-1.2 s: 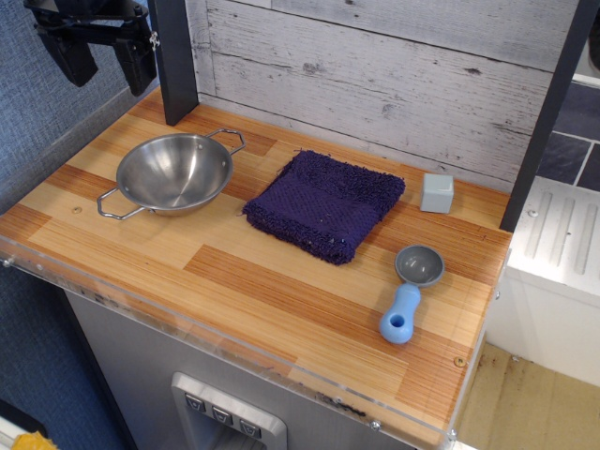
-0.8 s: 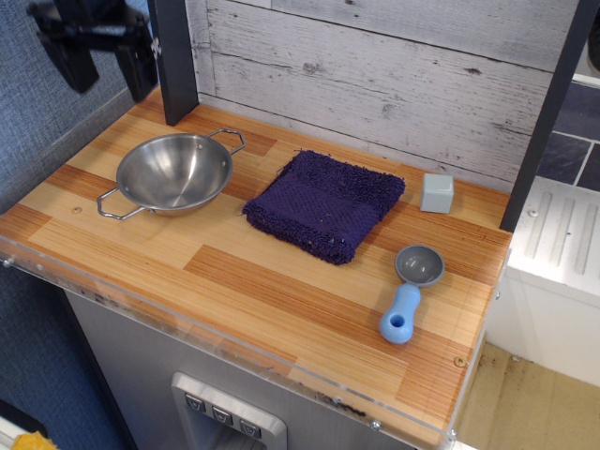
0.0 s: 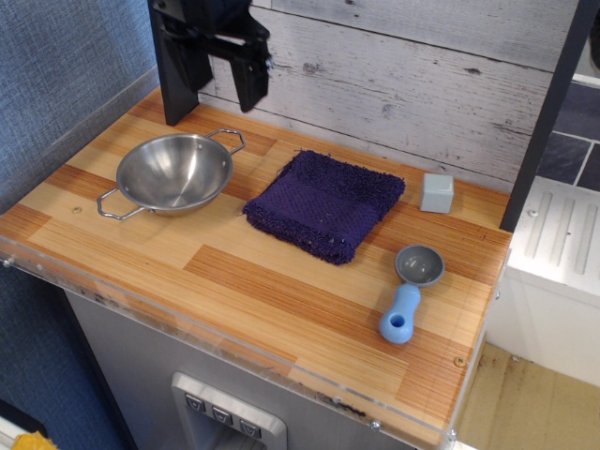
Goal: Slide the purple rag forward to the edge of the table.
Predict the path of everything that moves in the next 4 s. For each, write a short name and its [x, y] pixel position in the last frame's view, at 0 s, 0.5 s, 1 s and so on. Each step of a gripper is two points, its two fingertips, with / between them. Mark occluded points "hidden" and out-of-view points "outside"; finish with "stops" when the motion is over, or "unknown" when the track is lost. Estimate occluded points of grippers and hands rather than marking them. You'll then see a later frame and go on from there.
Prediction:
purple rag: [324, 204] [324, 204] [324, 204] [323, 206] [318, 213] [313, 220] [277, 250] [249, 274] [239, 283]
black robot gripper: [198, 89]/[249, 110] [248, 117]/[296, 143] [270, 149]/[316, 179] [275, 176]/[318, 209] [270, 185]/[312, 219] [264, 193]/[307, 229] [229, 223]/[271, 261] [197, 247]/[240, 288] [195, 232]/[240, 274]

